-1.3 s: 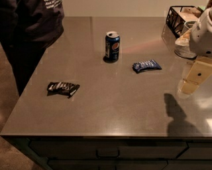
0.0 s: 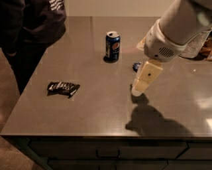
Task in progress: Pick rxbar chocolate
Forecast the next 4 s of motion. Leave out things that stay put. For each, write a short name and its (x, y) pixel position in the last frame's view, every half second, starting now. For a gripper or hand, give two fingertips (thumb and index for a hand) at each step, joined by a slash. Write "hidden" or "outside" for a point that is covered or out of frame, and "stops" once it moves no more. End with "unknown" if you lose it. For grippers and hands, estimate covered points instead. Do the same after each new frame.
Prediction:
black chocolate RXBAR: (63, 89) (63, 89) (63, 89) (63, 89) (63, 89) (64, 89) (65, 90) (67, 84) (72, 60)
robot gripper: (135, 94)/(140, 49) (105, 103)/(110, 60) (82, 109)/(88, 67) (65, 112)/(73, 73) (62, 111)/(70, 75) (62, 103)/(68, 81) (63, 96)/(66, 87) (65, 90)/(68, 81) (70, 67)/(73, 59)
human hand: (15, 54)/(12, 56) (15, 55)/(13, 57) (15, 56)/(13, 58) (11, 57)/(8, 59) (3, 58)/(1, 61) (6, 61)/(3, 65) outside outside outside

